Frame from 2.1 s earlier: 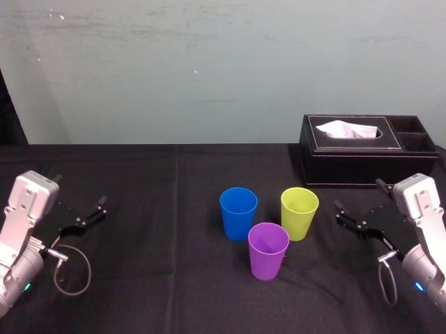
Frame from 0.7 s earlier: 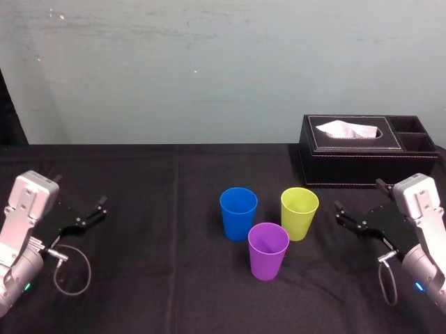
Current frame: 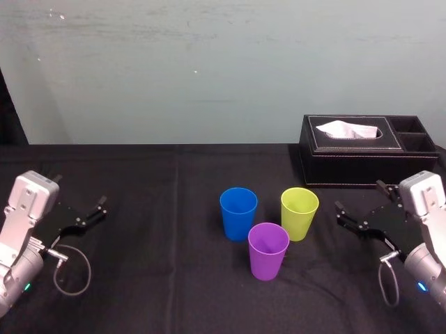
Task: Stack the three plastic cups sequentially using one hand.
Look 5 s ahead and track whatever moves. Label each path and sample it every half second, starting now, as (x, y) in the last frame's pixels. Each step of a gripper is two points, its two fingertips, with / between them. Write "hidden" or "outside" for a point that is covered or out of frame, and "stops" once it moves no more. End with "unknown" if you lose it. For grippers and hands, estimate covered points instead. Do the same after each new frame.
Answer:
robot's right gripper: (338, 202)/(376, 183) (335, 222)/(372, 206) (315, 241)/(349, 226) (299, 237)/(333, 223) (294, 231)/(327, 219) (287, 230)/(320, 217) (280, 232)/(313, 218) (280, 227)/(313, 215) (280, 222)/(314, 211) stops

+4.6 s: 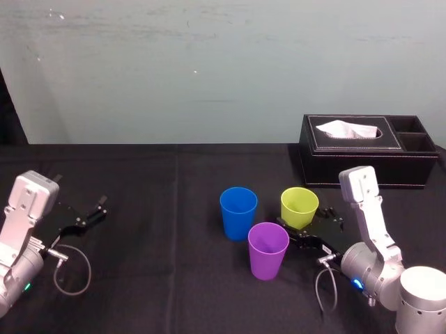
yellow-green plastic cup: (299, 214) (299, 212) (299, 210) (299, 204) (293, 174) (273, 157) (256, 160) (247, 168) (243, 173) (240, 177) (239, 179)
robot's right gripper: (279, 220)/(313, 208) (279, 220)/(312, 209) (283, 219)/(308, 211) (284, 212)/(308, 202) (281, 179)/(307, 169) (256, 161)/(282, 152) (235, 169)/(259, 159) (231, 177)/(255, 166) (227, 184)/(251, 172) (224, 186)/(248, 174) (224, 188)/(248, 176)

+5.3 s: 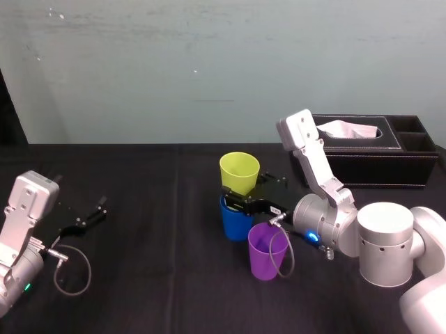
yellow-green plastic cup: (239, 180) (238, 181) (238, 208) stops
robot's right gripper: (224, 189)/(248, 176) (224, 189)/(248, 177) (220, 192)/(252, 175) (219, 192)/(253, 174) (234, 190)/(270, 174) (255, 221)/(291, 203) (267, 257)/(304, 237) (263, 268)/(299, 248) (259, 273)/(295, 254) (254, 269)/(289, 251) (250, 266)/(285, 248)

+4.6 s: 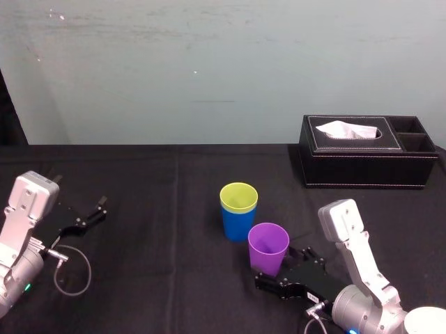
purple plastic cup: (268, 250) (268, 250) (268, 250) (268, 249) (268, 247) (265, 227) (258, 196) (249, 178) (243, 172) (240, 172) (240, 174)
robot's right gripper: (253, 268)/(289, 250) (248, 265)/(284, 247) (246, 263)/(281, 246) (250, 261)/(277, 247) (251, 260)/(276, 247) (256, 245)/(281, 231) (244, 205)/(270, 191) (232, 185)/(258, 173) (225, 183)/(250, 172) stops

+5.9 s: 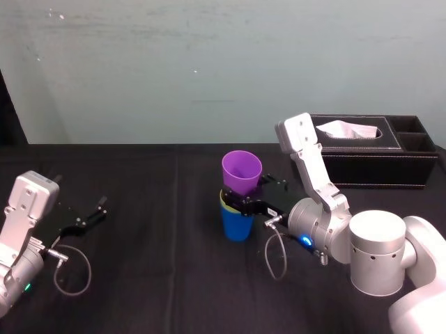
purple plastic cup: (240, 178) (240, 191) (239, 203) stops
robot's right gripper: (225, 188)/(250, 177) (220, 190)/(255, 175) (220, 190)/(255, 175) (236, 169)/(274, 156) (270, 173)/(308, 164) (292, 199)/(330, 191) (294, 203)/(332, 195) stops

